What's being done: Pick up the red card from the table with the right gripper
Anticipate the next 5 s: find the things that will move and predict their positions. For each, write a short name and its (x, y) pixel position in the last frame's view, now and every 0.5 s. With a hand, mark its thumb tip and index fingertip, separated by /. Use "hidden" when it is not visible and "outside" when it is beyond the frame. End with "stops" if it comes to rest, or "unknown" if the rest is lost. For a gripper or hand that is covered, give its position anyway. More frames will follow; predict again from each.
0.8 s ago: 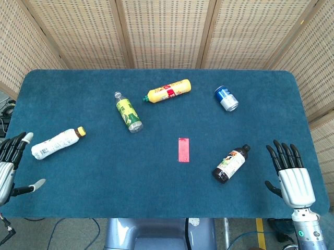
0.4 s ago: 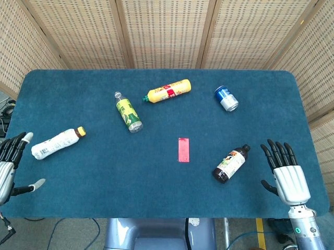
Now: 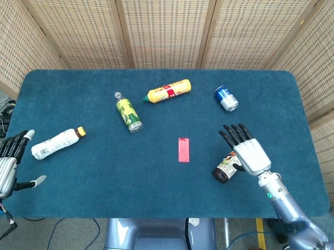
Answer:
left robot hand: (45, 177)/(33, 131) (43, 172)/(30, 127) (43, 170)/(29, 126) (42, 170)/(29, 125) (43, 170)/(30, 126) stops
right robot hand: (234, 165)/(220, 132) (195, 161)/(177, 130) (185, 162)/(167, 133) (184, 164)/(167, 137) (188, 164)/(172, 136) (188, 160)/(172, 133) (187, 158)/(171, 130) (185, 161)/(169, 132) (186, 164)/(171, 136) (186, 160)/(173, 133) (185, 158)/(172, 136)

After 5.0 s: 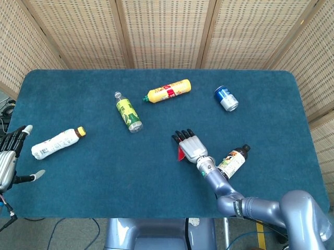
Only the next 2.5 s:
red card: (184, 149) (183, 149) (183, 148) (184, 148) (184, 143) (192, 130)
right robot hand: (185, 158)/(172, 136) (184, 157)/(177, 146) (183, 155)/(178, 149) (183, 155)/(179, 152) (186, 146)/(184, 143) (194, 131)/(192, 129)

